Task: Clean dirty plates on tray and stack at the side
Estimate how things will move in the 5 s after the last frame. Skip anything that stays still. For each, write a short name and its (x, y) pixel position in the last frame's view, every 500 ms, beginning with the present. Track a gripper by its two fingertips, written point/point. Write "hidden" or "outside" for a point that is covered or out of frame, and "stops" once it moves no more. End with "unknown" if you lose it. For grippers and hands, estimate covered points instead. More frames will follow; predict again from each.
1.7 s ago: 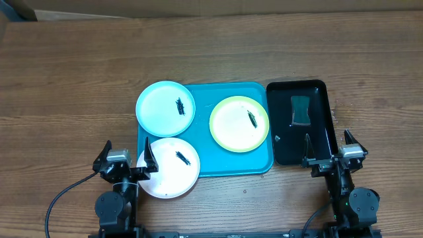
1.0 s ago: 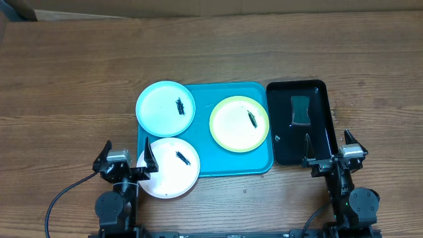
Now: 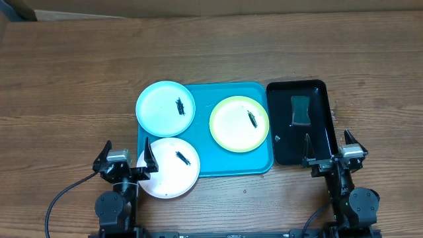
robot's left gripper: (111, 142)/(147, 138) (111, 142)/(147, 138) (111, 142)/(147, 138) (111, 142)/(147, 138) (111, 142)/(147, 138) (112, 142)/(147, 139) (108, 142)/(147, 138) (141, 111)/(172, 107) (173, 124)/(194, 120) (204, 120)/(215, 119) (203, 126)/(211, 124)

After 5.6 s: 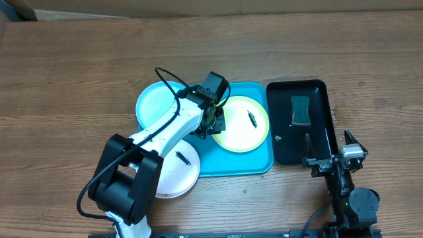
robot's right gripper: (308, 135)/(346, 131) (308, 135)/(346, 131) (308, 135)/(346, 131) (308, 135)/(346, 131) (307, 135)/(345, 131) (314, 128)/(355, 125) (302, 102)/(340, 100) (296, 110)/(319, 111) (296, 119)/(316, 120) (296, 122)/(314, 123) (303, 130)/(309, 131)

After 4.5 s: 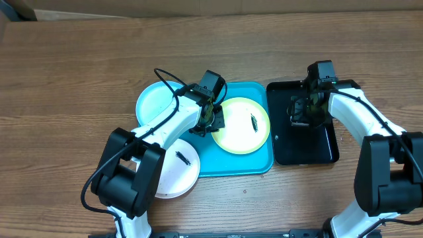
yellow plate: (241, 126) (240, 126) (240, 126) (240, 126) (240, 126) (240, 126) (240, 126) (235, 124) (231, 122) stops
green sponge: (300, 111) (301, 118) (302, 121) (303, 122) (304, 122) (305, 116) (306, 112) (304, 112) (301, 114) (301, 114) (270, 112)
robot's left gripper: (209, 128)/(213, 128) (208, 128)/(213, 128) (208, 129)/(214, 128) (208, 129)/(214, 128) (208, 129)/(215, 127) (208, 128)/(214, 127) (208, 128)/(210, 128) (205, 128)/(205, 128) (200, 128)/(200, 128) stops
robot's right gripper: (296, 122)/(314, 123) (303, 130)/(309, 131) (297, 122)/(318, 123) (298, 123)/(316, 123) (306, 128)/(307, 128) (309, 113)/(309, 113) (308, 114)/(308, 114) (308, 116)/(308, 116) (303, 118)/(303, 118) (304, 119)/(304, 119) (268, 100)/(268, 100)

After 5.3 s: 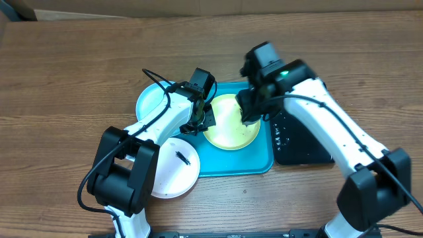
green sponge: (249, 111) (250, 113) (250, 113) (249, 113) (249, 114) (238, 116) (232, 116) (278, 112) (299, 113) (299, 117) (299, 118)
robot's right gripper: (251, 110)/(252, 110) (254, 116)/(254, 116) (254, 117)/(255, 117) (253, 115)/(253, 115) (252, 119)/(252, 119) (242, 127)/(242, 127) (234, 115)/(234, 115) (289, 109)/(289, 109) (301, 120)/(303, 120) (293, 105)/(316, 106) (324, 96)/(356, 106)

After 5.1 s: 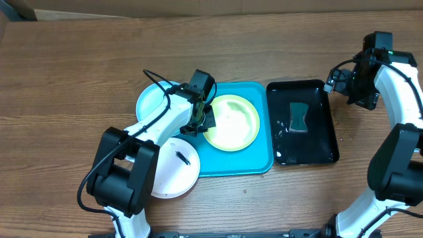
yellow plate: (231, 123) (233, 102) (255, 95) (282, 102) (293, 105) (304, 108) (304, 110) (259, 95) (156, 81) (86, 103) (77, 112)
robot's left gripper: (201, 128)/(201, 128) (196, 101)/(196, 101) (231, 94)/(231, 94) (254, 97)/(254, 97) (281, 105)/(281, 105) (289, 107)/(289, 107) (285, 111)/(285, 111) (236, 95)/(236, 95) (125, 94)/(125, 94) (52, 127)/(52, 127) (54, 142)/(67, 121)

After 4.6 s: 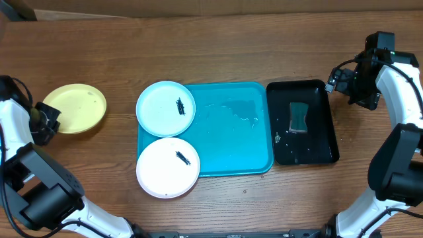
yellow plate: (74, 108) (78, 113) (81, 117) stops
light blue plate: (165, 108) (165, 108) (165, 108) (165, 108) (166, 108) (167, 108) (183, 106) (211, 113) (223, 118) stops
robot's left gripper: (53, 130)/(53, 130) (63, 135)/(72, 119) (119, 114)/(130, 103) (129, 111)/(145, 103) (131, 118)/(143, 113) (135, 119)/(141, 117) (154, 116)/(154, 116) (186, 120)/(186, 120) (185, 118)/(196, 115) (189, 115)/(195, 114) (189, 120)/(194, 120)

